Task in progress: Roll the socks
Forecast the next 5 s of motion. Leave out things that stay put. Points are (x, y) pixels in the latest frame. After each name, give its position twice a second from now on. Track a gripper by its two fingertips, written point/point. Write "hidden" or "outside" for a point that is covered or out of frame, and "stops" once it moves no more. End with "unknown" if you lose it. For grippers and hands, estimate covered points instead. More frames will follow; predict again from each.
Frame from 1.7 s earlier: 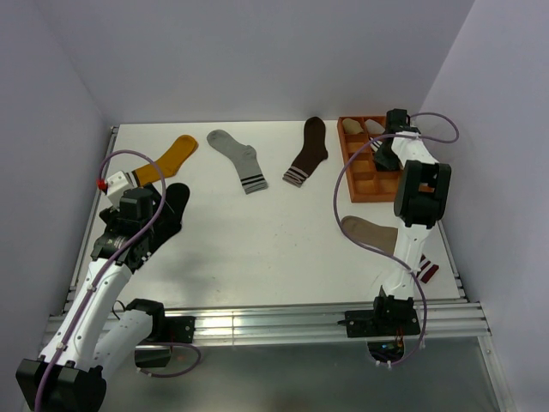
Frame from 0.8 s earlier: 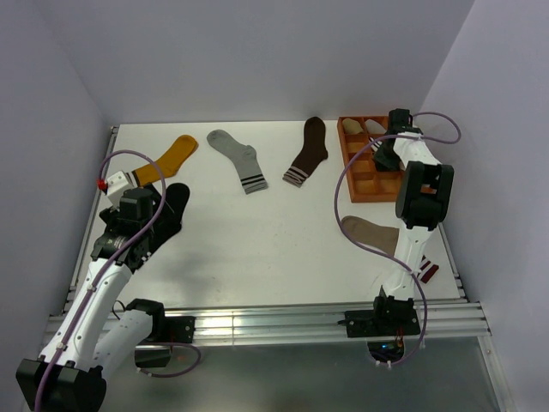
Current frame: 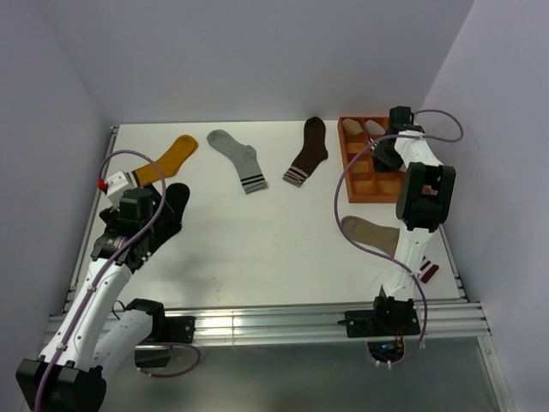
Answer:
black sock with white stripes: (164, 226) (164, 226) (164, 226) (164, 226) (164, 226) (164, 226) (164, 226) (175, 223) (196, 219) (209, 216) (212, 215)
robot's left gripper: (133, 222)/(160, 205) (133, 222)/(160, 205) (133, 222)/(160, 205) (133, 222)/(160, 205) (132, 222)/(160, 204) (137, 219)/(165, 202) (155, 228)/(181, 212) (166, 229)/(188, 212) (208, 217)/(226, 198) (195, 203)/(217, 184) (188, 227)/(208, 209)
robot's right gripper: (377, 162)/(389, 170) (384, 155)/(393, 160) (386, 157)/(392, 160) (386, 160)/(390, 162) (385, 157)/(393, 162) (369, 134)/(387, 142) (363, 184)/(383, 193) (334, 203)/(354, 207) (329, 211)/(349, 213) (320, 215)/(339, 215) (320, 216)/(338, 216)

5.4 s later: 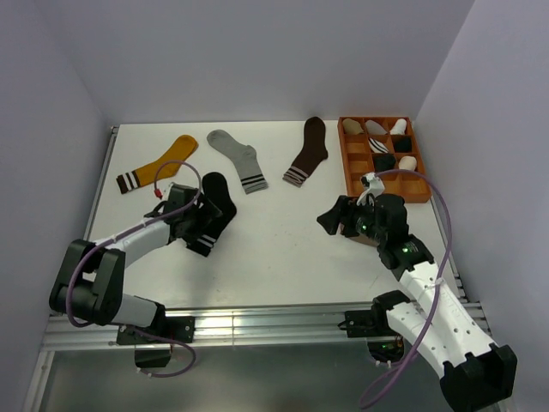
black sock with white stripes: (214, 214) (224, 220) (234, 226) (238, 228) (254, 230) (265, 227) (266, 221) (268, 219) stops
robot's left gripper: (203, 233)/(221, 214) (222, 250)/(243, 232) (176, 233)/(197, 213) (159, 226)/(183, 209) (159, 224)/(182, 207) (158, 223)/(181, 206) (155, 222)/(178, 204) (154, 222)/(177, 204) (155, 223)/(177, 205) (153, 223)/(175, 205) (169, 230)/(189, 212)
robot's right gripper: (318, 218)/(336, 217) (291, 239)/(306, 233) (239, 240)/(246, 233) (234, 224)/(241, 216) (264, 236)/(274, 231) (265, 219)/(277, 216) (240, 251)/(249, 241) (241, 261)/(249, 250) (238, 259)/(245, 249) (240, 257)/(241, 255) (243, 253)/(243, 253)

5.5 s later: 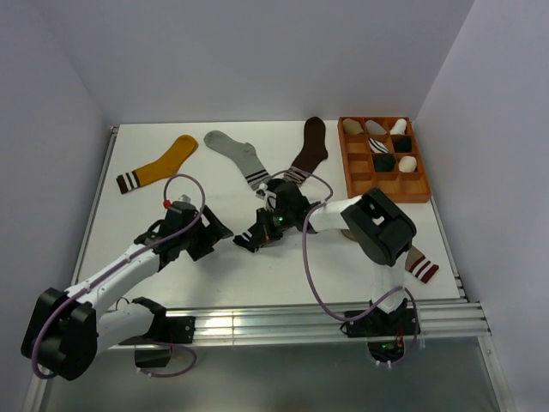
robot's left gripper: (213, 248)/(231, 233) (223, 255)/(233, 247) (236, 251)/(242, 246) (235, 249)/(240, 244) (235, 245)/(243, 238) (235, 243)/(243, 236) (238, 239)/(238, 239) stops
robot's right gripper: (248, 246)/(248, 246) (252, 248)/(252, 248) (252, 246)/(252, 246) (253, 247)/(253, 247) (253, 247)/(253, 247) (253, 247)/(253, 247) (253, 248)/(253, 248) (249, 248)/(254, 247) (247, 252)/(254, 247) (248, 250)/(255, 244) (250, 260)/(257, 253)

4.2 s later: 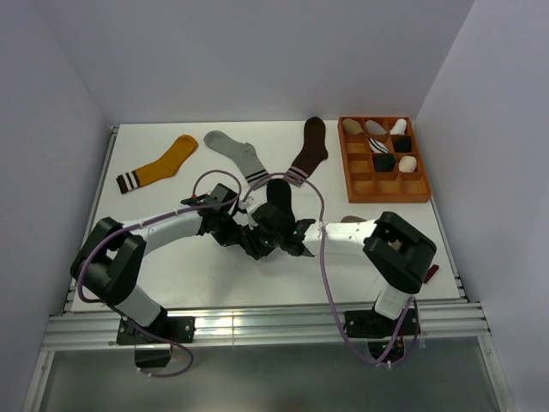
robot's left gripper: (240, 241)/(240, 240) (240, 242)/(240, 241) (239, 241)/(240, 240) (240, 241)/(240, 240) (239, 241)/(240, 241) (239, 242)/(240, 241) (240, 240)/(241, 239) (239, 238)/(241, 237) (229, 235)/(235, 228) (236, 245)/(240, 241) (244, 248)/(248, 246)
robot's right gripper: (246, 252)/(254, 246) (248, 257)/(255, 250) (250, 259)/(257, 251) (249, 257)/(254, 251) (253, 253)/(253, 253) (253, 255)/(258, 250) (250, 259)/(256, 252) (252, 253)/(252, 253) (259, 247)/(259, 247) stops

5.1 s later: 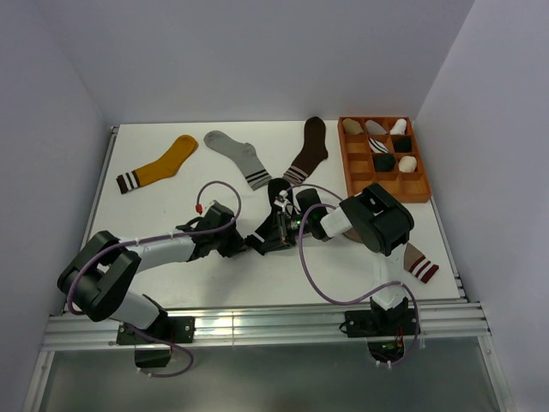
robot's left gripper: (245, 248)/(249, 245) (247, 247)/(251, 243) (248, 241)/(252, 237) (249, 242)/(251, 240) (242, 240)/(245, 238) (240, 245)/(243, 243) (245, 241)/(248, 240) (246, 241)/(250, 239) (246, 240)/(251, 238) (250, 235)/(253, 233) (249, 236)/(252, 234)

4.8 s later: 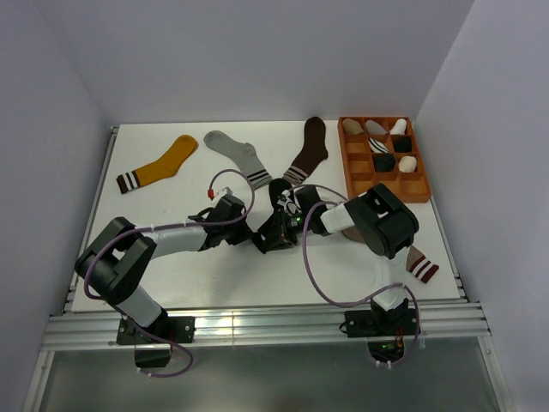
robot's right gripper: (262, 247)/(263, 248) (268, 233)/(270, 233) (258, 244)/(259, 244) (263, 244)/(263, 244) (263, 245)/(265, 244) (266, 241)/(268, 240) (261, 241)/(263, 240) (261, 245)/(264, 244) stops

